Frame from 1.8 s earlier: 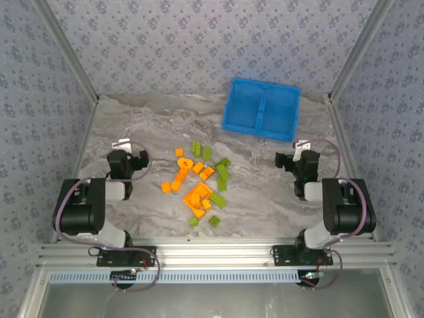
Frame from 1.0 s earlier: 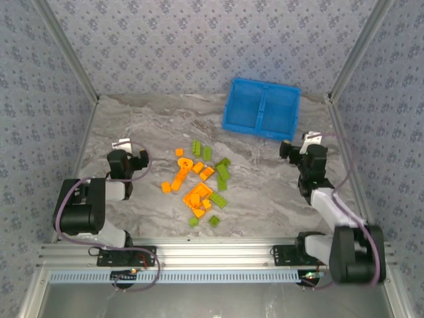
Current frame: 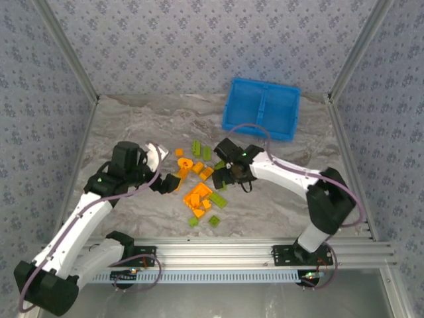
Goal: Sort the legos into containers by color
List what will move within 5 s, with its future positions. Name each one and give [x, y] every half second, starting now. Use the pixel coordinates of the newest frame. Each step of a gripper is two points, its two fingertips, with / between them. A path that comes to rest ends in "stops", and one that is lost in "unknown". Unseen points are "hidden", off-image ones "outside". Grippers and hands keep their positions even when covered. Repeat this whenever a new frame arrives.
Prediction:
green lego brick: hidden [223, 173] [225, 173] hidden hidden [280, 127] stops
robot's left gripper: [162, 162]/[179, 177] [162, 165]/[178, 182] [161, 164]/[177, 182] [161, 161]/[178, 178] [161, 162]/[180, 176] [169, 177]/[188, 178] [202, 175]/[217, 179] [201, 169]/[217, 175] [203, 161]/[215, 167] [204, 163]/[216, 169] [204, 166]/[214, 172]
robot's right gripper: [220, 182]/[244, 177] [217, 173]/[229, 170] [221, 172]/[227, 171] [267, 117]/[274, 118] [276, 116]/[287, 119] [276, 114]/[290, 119] [244, 157]/[265, 158] [255, 162]/[277, 163] [257, 165]/[280, 168] [252, 167]/[274, 173] [250, 169]/[273, 174]

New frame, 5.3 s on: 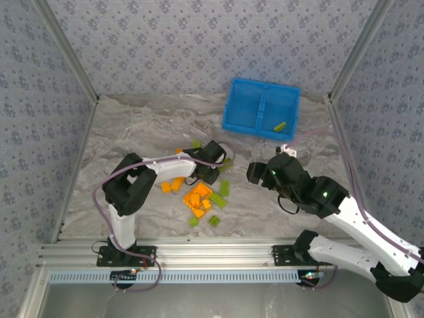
green lego brick: [225, 164] [225, 164] [225, 164] [225, 164] [225, 164] hidden hidden hidden hidden hidden [271, 118]
robot's left gripper: [206, 173]/[212, 177] [227, 133]/[234, 135] [236, 111]/[242, 113] [241, 109]/[252, 112] [198, 117]/[215, 124] [162, 166]/[184, 180] [173, 163]/[189, 184] [173, 166]/[189, 187] [169, 165]/[185, 188] [166, 164]/[183, 187] [169, 165]/[186, 185]
robot's right gripper: [253, 168]/[275, 174] [265, 167]/[288, 174] [267, 168]/[291, 175] [268, 170]/[292, 176] [233, 172]/[258, 174] [213, 159]/[234, 168] [223, 166]/[234, 171] [242, 168]/[249, 170] [269, 122]/[276, 124] [271, 112]/[280, 116] [271, 118]/[283, 123]

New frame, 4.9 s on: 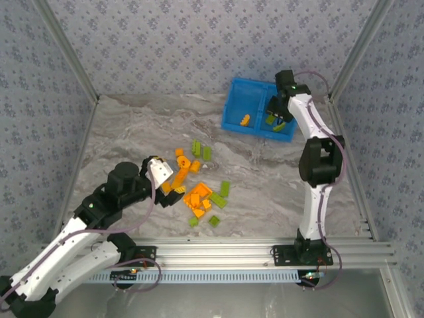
green lego brick: [225, 188] [225, 188] hidden hidden hidden hidden hidden [280, 109] stops
robot's left gripper: [167, 164]/[184, 186] [201, 172]/[220, 180] [216, 187]/[231, 191] [221, 189]/[228, 191] [265, 135]/[273, 137] [269, 127]/[275, 129] [274, 103]/[287, 108] [255, 104]/[275, 113] [183, 155]/[206, 168] [150, 184]/[174, 188] [150, 186]/[175, 189]
robot's right gripper: [271, 112]/[282, 117] [277, 145]/[295, 154] [286, 158]/[309, 171] [287, 160]/[310, 173] [293, 159]/[315, 174] [294, 164]/[316, 180] [295, 168]/[317, 184] [283, 171]/[304, 183] [236, 200]/[258, 194] [217, 208]/[229, 196] [220, 198]/[225, 194]

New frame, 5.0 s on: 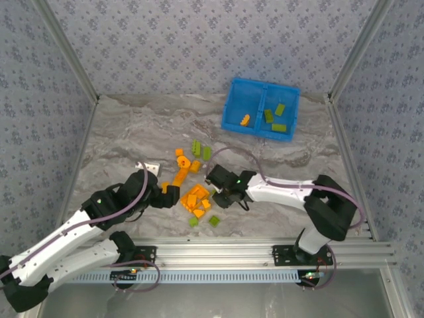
green lego brick: [219, 196] [258, 137] hidden hidden [279, 119] stops
small orange lego brick: [206, 205] [206, 205] [206, 205] [206, 205] [206, 205] hidden hidden hidden hidden hidden [235, 117]
robot's left gripper: [150, 186]/[175, 189] [171, 181]/[192, 189] [182, 180]/[200, 192] [173, 178]/[194, 189] [185, 186]/[207, 192] [198, 202]/[214, 202] [203, 204]/[209, 204] [223, 169]/[227, 169] [235, 114]/[239, 114] [240, 111]/[246, 112] [236, 100]/[252, 103]
robot's right gripper: [220, 199]/[225, 194] [253, 143]/[260, 142] [274, 109]/[280, 111] [273, 111]/[284, 114] [266, 137]/[284, 140] [271, 158]/[295, 163] [273, 159]/[297, 164] [277, 157]/[301, 164] [277, 157]/[301, 164] [276, 161]/[300, 169] [275, 163]/[298, 172]

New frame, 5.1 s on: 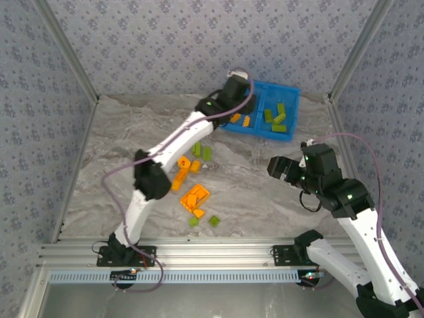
rounded orange lego brick: [195, 166] [195, 166] hidden hidden hidden hidden hidden hidden hidden hidden [250, 107]
robot's left gripper: [231, 96]/[249, 99] [175, 138]/[198, 144] [137, 179]/[163, 178] [136, 179]/[162, 178] [136, 179]/[162, 178] [140, 177]/[166, 176] [147, 174]/[171, 175] [144, 180]/[167, 178] [153, 182]/[175, 179] [193, 151]/[206, 150] [204, 147]/[213, 147]
robot's right gripper: [272, 164]/[295, 172] [229, 169]/[253, 167] [193, 172]/[214, 168] [194, 170]/[207, 169] [194, 168]/[208, 167] [211, 173]/[219, 172] [222, 114]/[230, 114] [235, 107]/[243, 107] [236, 108]/[249, 109] [245, 145]/[266, 145] [271, 166]/[295, 170]

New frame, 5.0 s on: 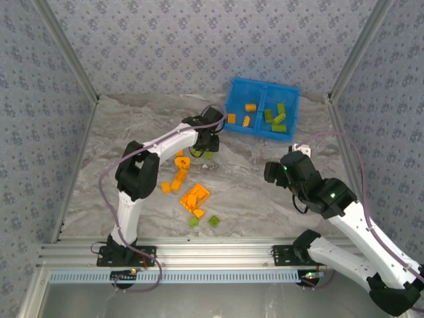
green lego brick: [208, 151] [208, 151] hidden hidden hidden hidden [270, 128] stops
robot's left gripper: [205, 147]/[213, 147] [205, 149]/[215, 150] [204, 153]/[211, 154] [232, 147]/[234, 147] [272, 120]/[275, 121] [273, 107]/[288, 114] [267, 102]/[286, 108] [183, 126]/[208, 131] [163, 169]/[188, 173] [165, 167]/[189, 171] [162, 166]/[185, 170]
robot's right gripper: [271, 167]/[295, 170] [270, 167]/[295, 171] [270, 168]/[295, 172] [278, 168]/[302, 174] [291, 173]/[316, 181] [291, 178]/[316, 187] [281, 180]/[306, 186] [223, 215]/[244, 202] [210, 226]/[221, 215] [221, 194]/[228, 190] [278, 110]/[285, 113]

